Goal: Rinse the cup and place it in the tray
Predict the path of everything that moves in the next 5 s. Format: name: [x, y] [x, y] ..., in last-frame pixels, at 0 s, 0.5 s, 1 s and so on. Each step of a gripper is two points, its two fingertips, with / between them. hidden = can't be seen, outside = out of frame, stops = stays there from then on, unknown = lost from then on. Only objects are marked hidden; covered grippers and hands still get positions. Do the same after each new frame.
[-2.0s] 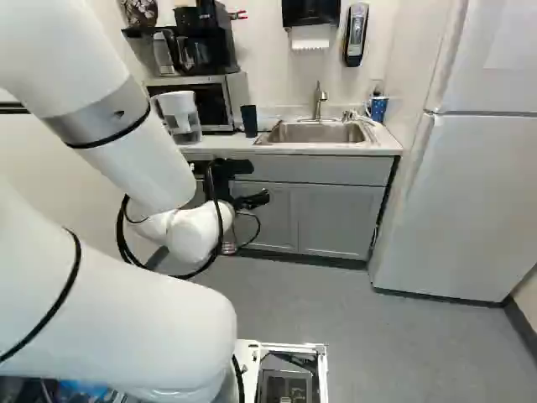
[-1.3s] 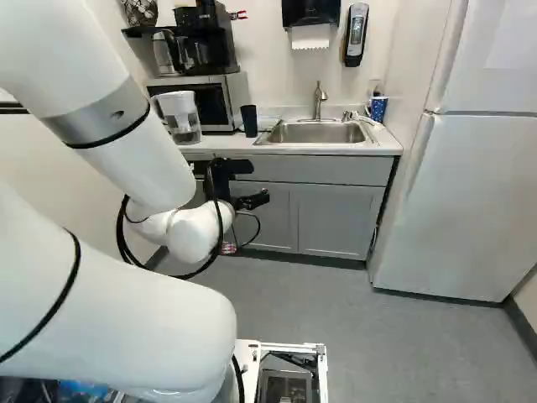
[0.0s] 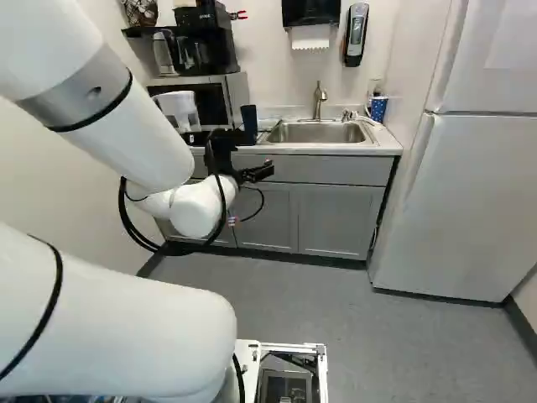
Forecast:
black two-finger gripper: [225, 166]/[271, 165] [226, 154]/[273, 154] [226, 141]/[273, 140] [226, 132]/[273, 131] [226, 122]/[273, 121] [227, 113]/[273, 112] [227, 106]/[273, 105] [227, 99]/[273, 98] [227, 93]/[274, 92] stops

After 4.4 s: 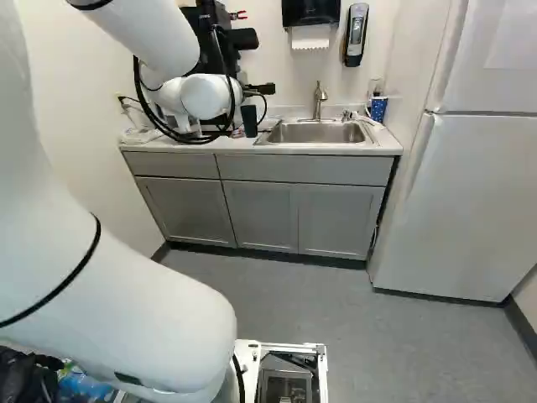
metal faucet lever: [318, 86] [318, 86] [317, 86] [317, 86] [320, 86] [324, 87] [314, 89] [304, 91] [298, 92] [295, 93] [292, 94]

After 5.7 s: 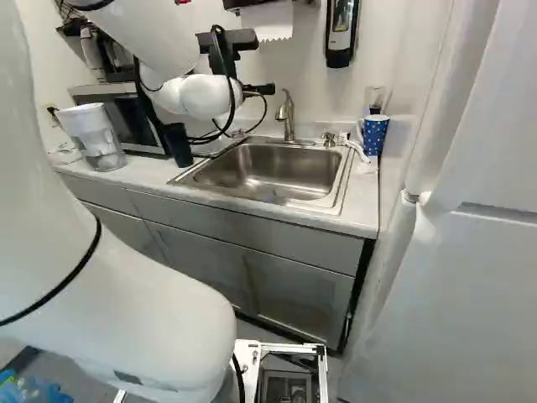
black two-finger gripper: [227, 89]/[274, 88] [227, 89]/[274, 88] [235, 88]/[278, 87] [243, 89]/[282, 88] [249, 92]/[284, 92] [252, 93]/[286, 93] [254, 94]/[287, 94] stops

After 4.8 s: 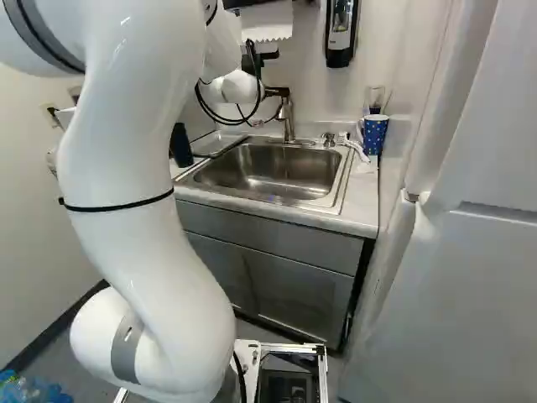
black two-finger gripper: [256, 92]/[289, 92] [257, 90]/[289, 90] [257, 88]/[289, 88] [256, 87]/[289, 87] [255, 86]/[288, 86] [252, 82]/[286, 82] [248, 75]/[283, 76] [243, 73]/[281, 74] [246, 77]/[286, 79] [251, 84]/[294, 85] [254, 96]/[299, 96]

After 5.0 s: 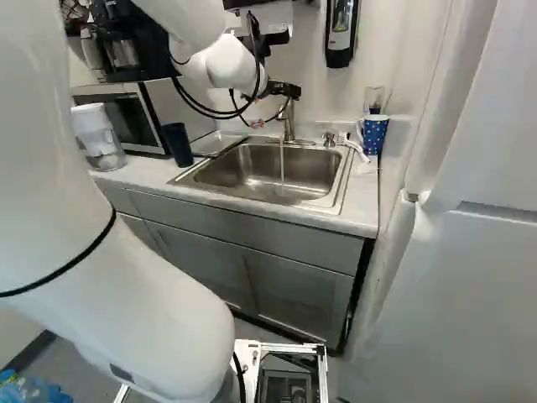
black two-finger gripper: [254, 96]/[299, 96] [254, 112]/[299, 111] [252, 125]/[297, 125] [251, 133]/[296, 134] [250, 137]/[295, 138] [247, 139]/[293, 140] [241, 139]/[287, 140] [232, 134]/[277, 135] [222, 122]/[265, 122] [211, 111]/[254, 110] [197, 109]/[241, 108]

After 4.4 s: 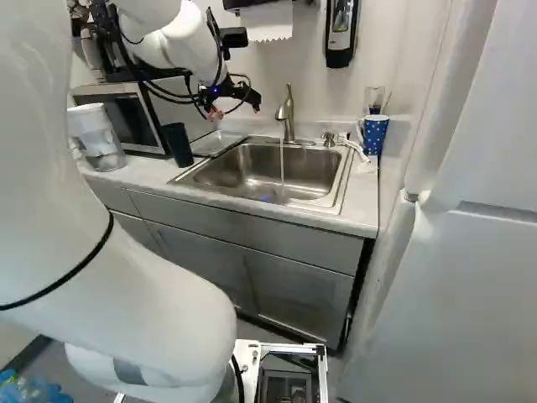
black two-finger gripper: [213, 111]/[257, 111] [200, 110]/[244, 109] [187, 109]/[231, 107] [174, 107]/[218, 105] [160, 108]/[205, 105] [152, 111]/[197, 107] [150, 117]/[194, 112] [149, 124]/[193, 119] [149, 132]/[192, 125] [155, 139]/[198, 133] [159, 144]/[200, 138]

